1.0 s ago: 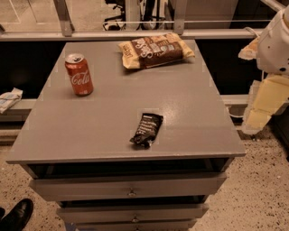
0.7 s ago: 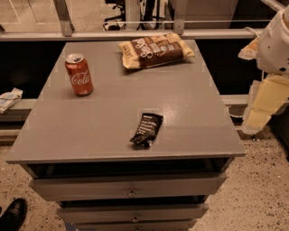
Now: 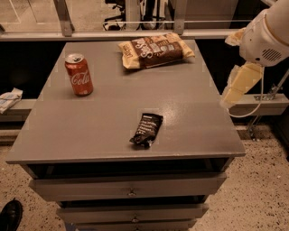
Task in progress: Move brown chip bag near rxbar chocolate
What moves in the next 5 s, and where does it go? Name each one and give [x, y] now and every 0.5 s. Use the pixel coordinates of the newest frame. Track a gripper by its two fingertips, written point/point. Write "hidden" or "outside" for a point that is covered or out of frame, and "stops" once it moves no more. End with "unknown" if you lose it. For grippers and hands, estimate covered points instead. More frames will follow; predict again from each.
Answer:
robot gripper with yellow fingers: [224, 105]/[227, 41] [200, 92]/[210, 37] [186, 87]/[201, 37] [177, 83]/[195, 37] [166, 74]/[188, 33] [159, 66]/[183, 31] [159, 63]/[182, 32] [161, 58]/[178, 36] [165, 48]/[168, 42] [163, 47]/[166, 41] [162, 44]/[164, 40]

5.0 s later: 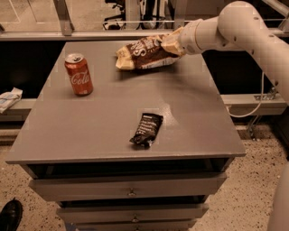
brown chip bag: [151, 51] [152, 56] [155, 61] [154, 73] [150, 79] [150, 82] [150, 83] [150, 85] [151, 87] stops
robot gripper with yellow fingers: [162, 44]/[164, 40] [162, 43]/[164, 39] [166, 44]/[168, 41] [166, 62]/[168, 58] [164, 75]/[166, 70] [164, 77]/[166, 72] [164, 78]/[167, 72] [163, 77]/[167, 71] [162, 80]/[168, 71] [165, 86]/[186, 62] [169, 92]/[204, 54]

